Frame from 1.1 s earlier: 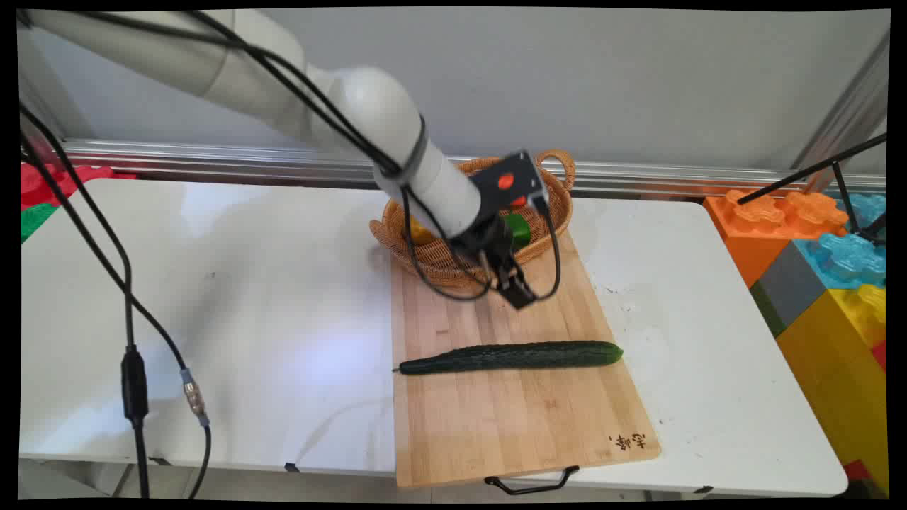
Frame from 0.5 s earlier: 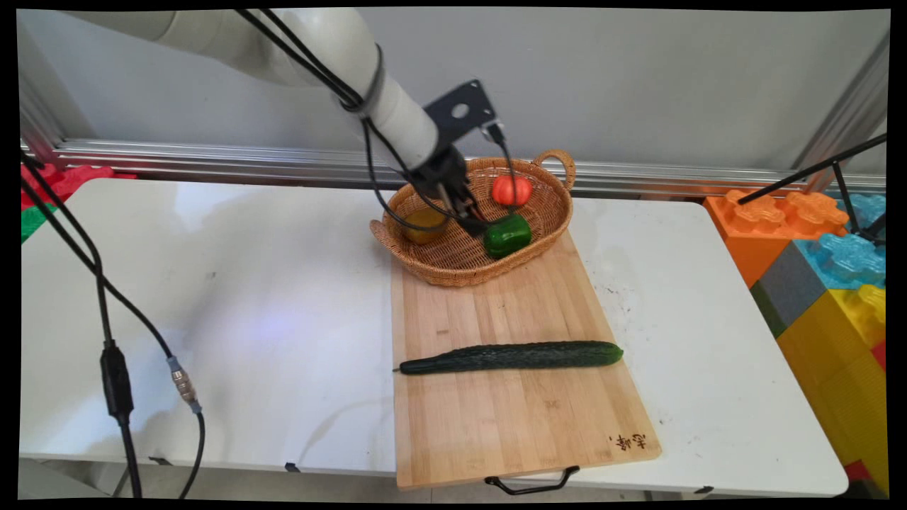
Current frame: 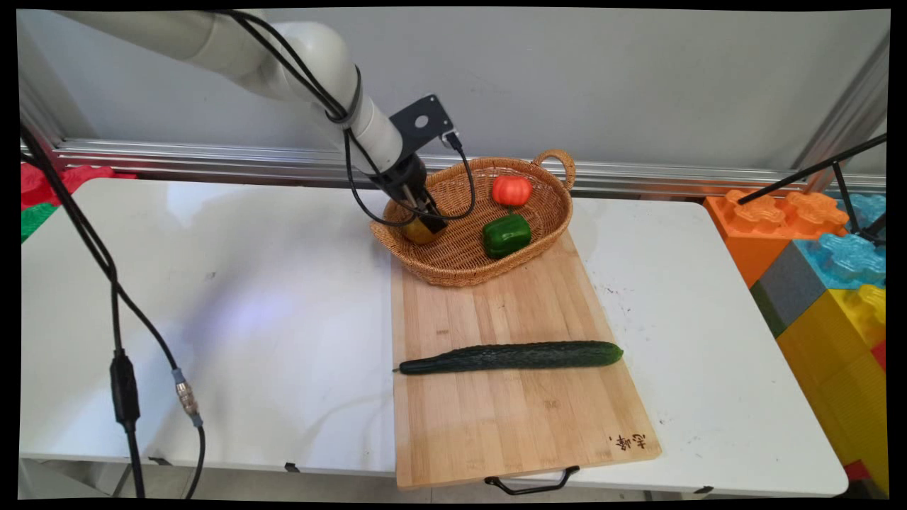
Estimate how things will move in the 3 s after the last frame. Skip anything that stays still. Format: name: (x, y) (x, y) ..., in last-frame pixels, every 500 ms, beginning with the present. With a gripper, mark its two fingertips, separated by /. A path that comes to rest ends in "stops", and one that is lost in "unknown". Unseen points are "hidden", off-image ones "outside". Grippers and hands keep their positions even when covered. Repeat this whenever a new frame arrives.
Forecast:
yellow-brown potato: (424, 225) (426, 224) (428, 223) (454, 203) (495, 191) (522, 256) (529, 305)
black robot gripper: (434, 234)/(435, 214) (432, 234)/(432, 213) (431, 235)/(430, 211) (457, 219)/(454, 194) (498, 212)/(495, 183) (521, 276)/(523, 246) (529, 326)/(529, 295)

